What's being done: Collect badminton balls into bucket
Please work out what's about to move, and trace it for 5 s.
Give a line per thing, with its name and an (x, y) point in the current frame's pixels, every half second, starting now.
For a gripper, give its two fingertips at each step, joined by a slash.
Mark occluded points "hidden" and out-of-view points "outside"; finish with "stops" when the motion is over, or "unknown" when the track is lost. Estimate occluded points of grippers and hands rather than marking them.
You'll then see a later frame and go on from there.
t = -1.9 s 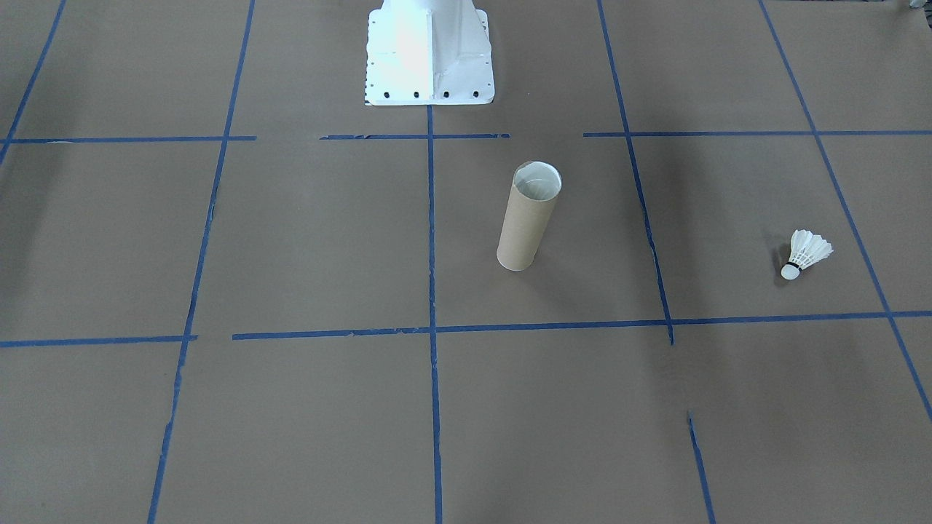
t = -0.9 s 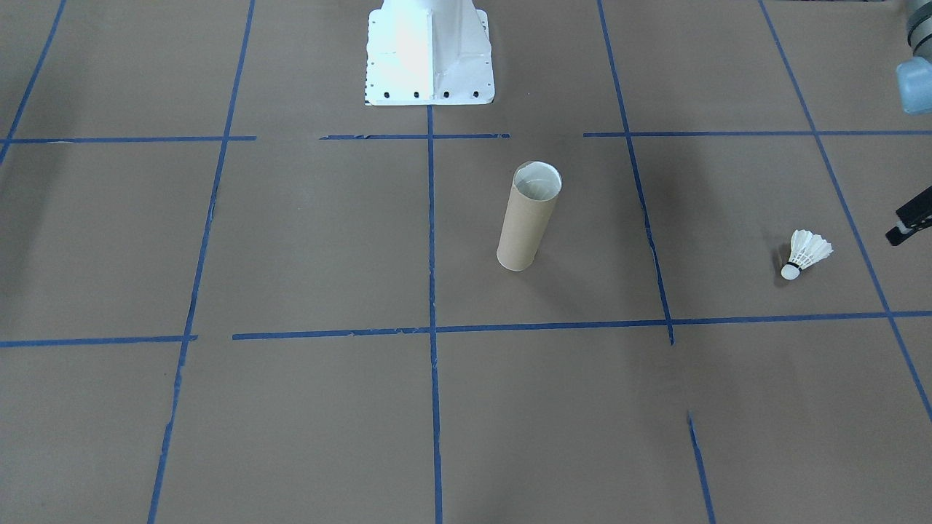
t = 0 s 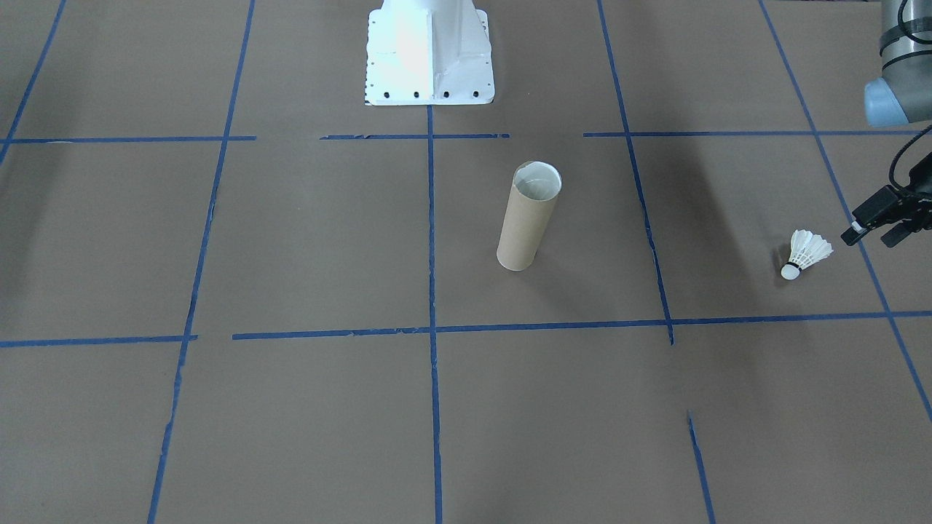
white feather shuttlecock: (805, 252) (805, 252) (805, 252) (804, 252) (802, 253) (800, 253) (789, 241) (775, 226) (761, 210) (763, 184) (720, 165)
black two-finger gripper: (848, 239)/(888, 242) (852, 235)/(880, 235) (828, 236)/(846, 233) (808, 241)/(822, 238) (800, 246)/(811, 243) (792, 251)/(800, 248) (779, 238)/(786, 236) (764, 221)/(771, 219) (749, 203)/(756, 202) (750, 173)/(757, 173) (704, 155)/(711, 155)

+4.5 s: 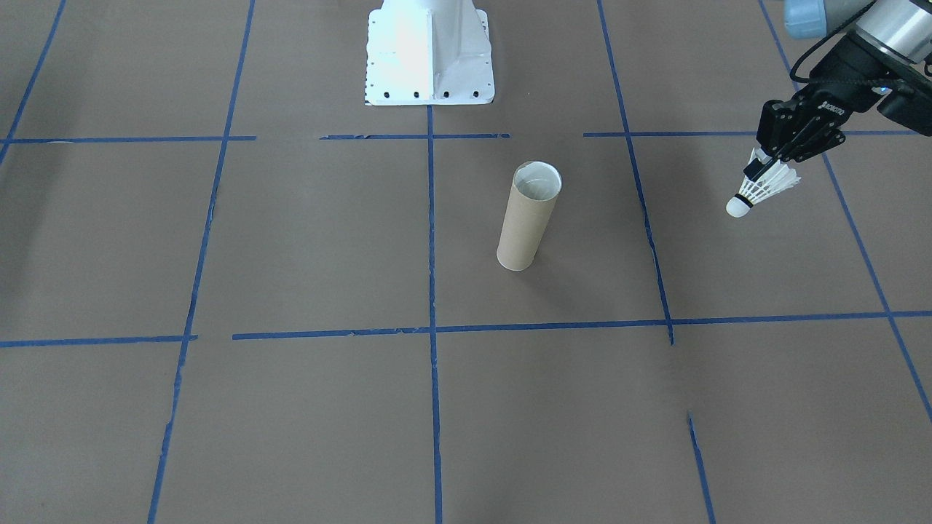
white feather shuttlecock: (763, 183) (719, 165) (676, 146) (634, 131) (610, 142) (589, 151) (573, 152) (557, 155) (537, 180) stops
black two-finger gripper: (750, 173)/(757, 173) (703, 155)/(711, 155) (657, 137)/(664, 136) (612, 122)/(619, 121) (584, 135)/(592, 133) (563, 145)/(570, 142) (552, 147)/(559, 145) (541, 150)/(548, 147) (525, 148)/(566, 159) (574, 167)/(630, 183) (624, 186)/(693, 207)

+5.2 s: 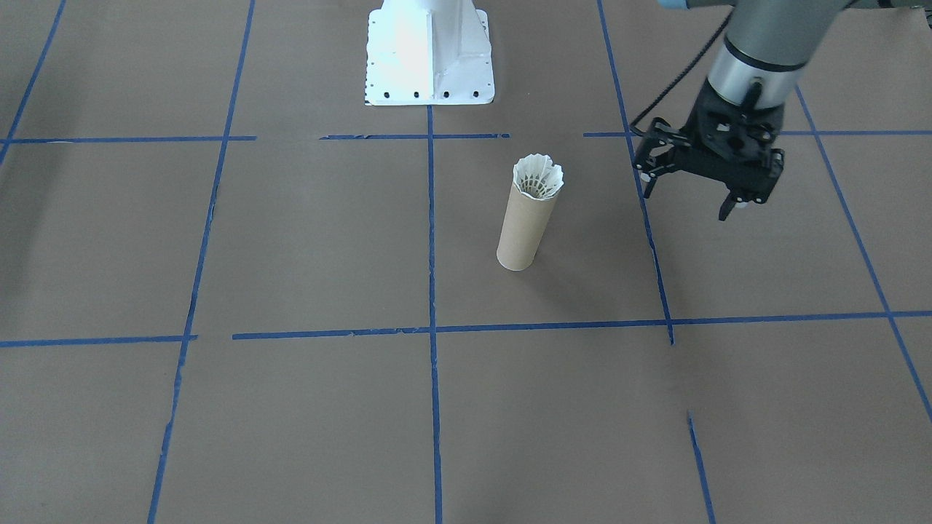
black two-finger gripper: (647, 195)/(722, 218) (780, 228)/(842, 236) (880, 252)/(931, 249) outside outside outside outside outside outside outside outside

